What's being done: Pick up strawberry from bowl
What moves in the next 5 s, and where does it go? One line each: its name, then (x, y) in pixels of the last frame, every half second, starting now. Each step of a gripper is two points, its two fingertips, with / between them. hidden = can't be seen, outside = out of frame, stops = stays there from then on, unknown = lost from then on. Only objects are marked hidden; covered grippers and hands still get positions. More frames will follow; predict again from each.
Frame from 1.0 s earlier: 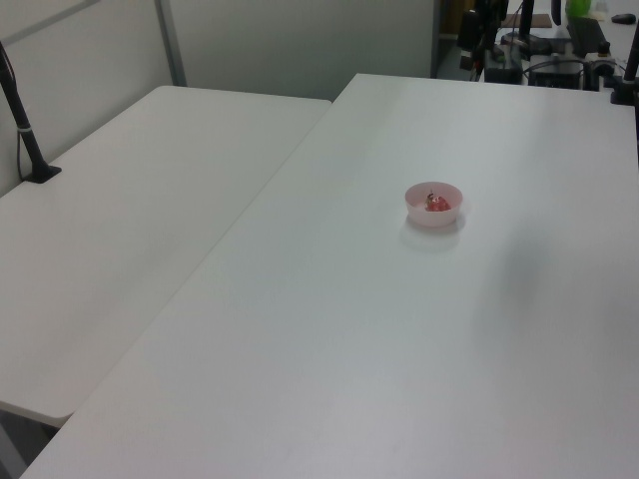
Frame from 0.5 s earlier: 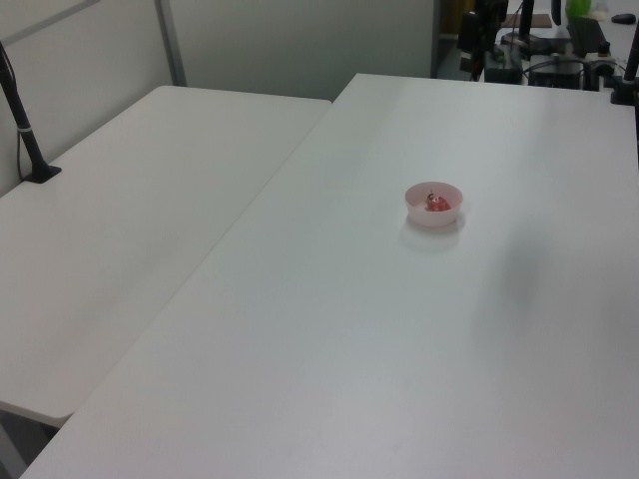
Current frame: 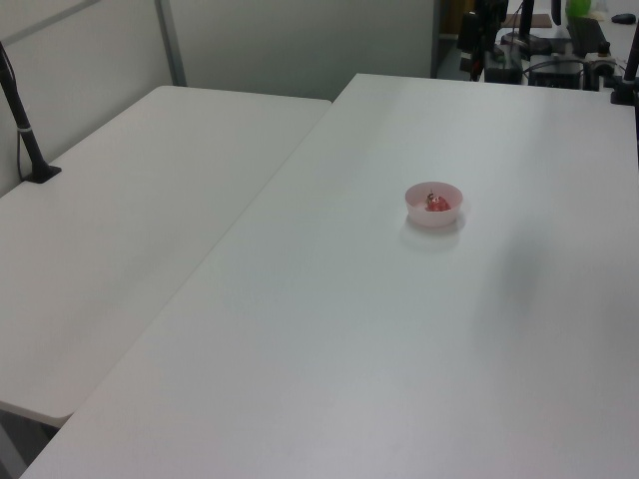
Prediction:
red strawberry: (438, 205) (438, 205) (438, 205) (438, 205) (438, 205) (438, 205) (438, 205) (435, 207) (432, 198) (464, 154) (496, 136)
gripper: (485, 52)/(466, 71) (484, 60)/(475, 82) (470, 115)/(456, 137) (445, 165)/(429, 181) (437, 189)/(425, 202) (440, 197)/(425, 212) (440, 204)/(426, 218) (436, 207)/(427, 217) (430, 198)/(421, 208) (456, 154)/(449, 163) (492, 127)/(490, 136)

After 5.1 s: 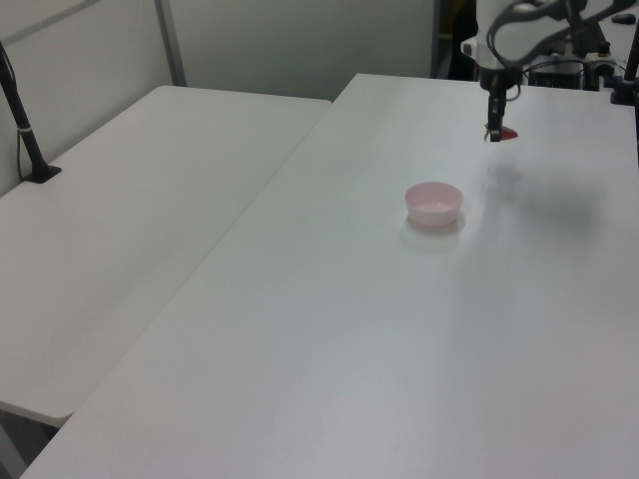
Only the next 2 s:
red strawberry: (504, 134) (507, 151) (508, 161) stops
gripper: (497, 131)/(495, 141) (500, 148)/(499, 159) (500, 134)/(496, 156) (498, 75)/(485, 95) (503, 66)/(484, 84)

